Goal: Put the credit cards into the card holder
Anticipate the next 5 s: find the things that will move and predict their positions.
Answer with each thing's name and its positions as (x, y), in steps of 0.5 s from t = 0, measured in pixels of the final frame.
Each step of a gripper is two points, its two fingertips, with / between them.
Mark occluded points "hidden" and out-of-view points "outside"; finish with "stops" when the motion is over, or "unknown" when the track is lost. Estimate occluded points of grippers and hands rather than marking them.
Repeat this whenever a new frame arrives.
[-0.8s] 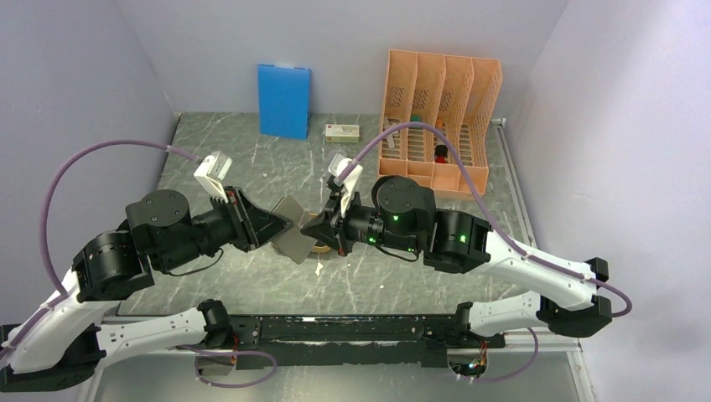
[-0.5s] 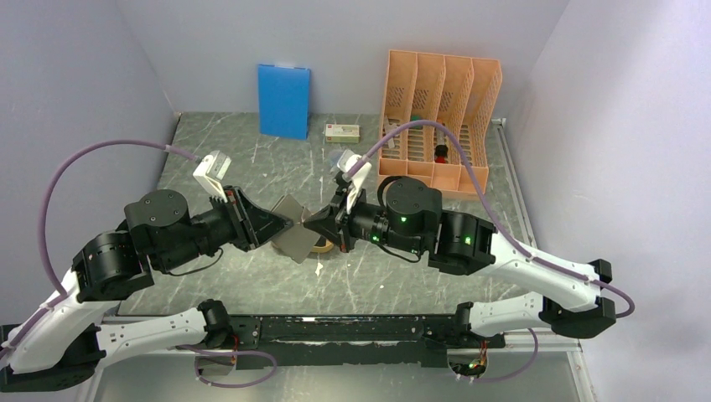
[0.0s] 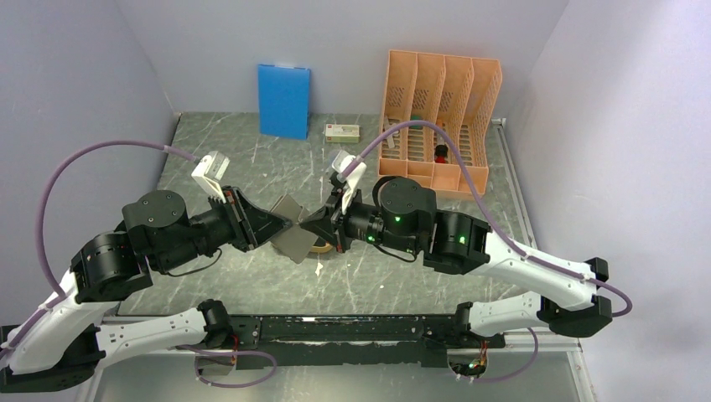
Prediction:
grey card holder: (292, 229) (292, 229) (291, 230) (291, 229) (291, 229) (291, 229) (292, 229) (291, 229) (293, 231) (300, 233) (306, 235)
robot's right gripper: (302, 222)/(302, 222) (300, 221)/(300, 221) (299, 221)/(299, 221) (300, 222)/(300, 222) (299, 223)/(299, 223) (299, 225)/(299, 225) (300, 223)/(300, 223) (298, 224)/(298, 224) (296, 224)/(296, 224) (291, 228)/(291, 228) (329, 239)/(346, 207)

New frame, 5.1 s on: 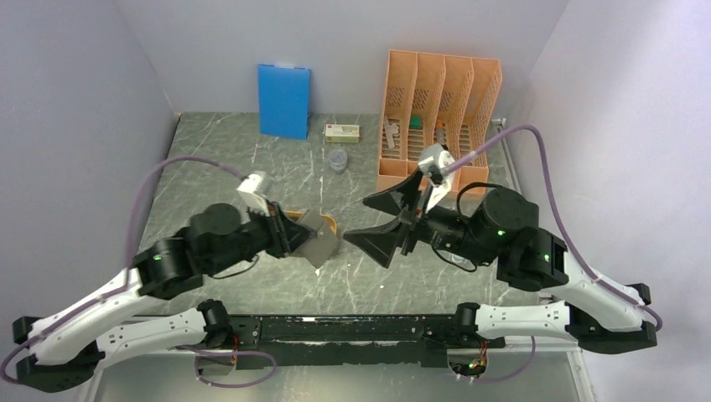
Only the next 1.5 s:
grey card holder: (314, 239) (357, 270) (365, 274) (364, 274)
robot's left gripper: (314, 231)/(316, 231) (360, 264)/(362, 265) (355, 262)/(369, 266) (320, 243)/(349, 248)
robot's right gripper: (343, 231)/(361, 199) (332, 215)/(361, 196) (350, 209)/(384, 197) (367, 202)/(403, 198)

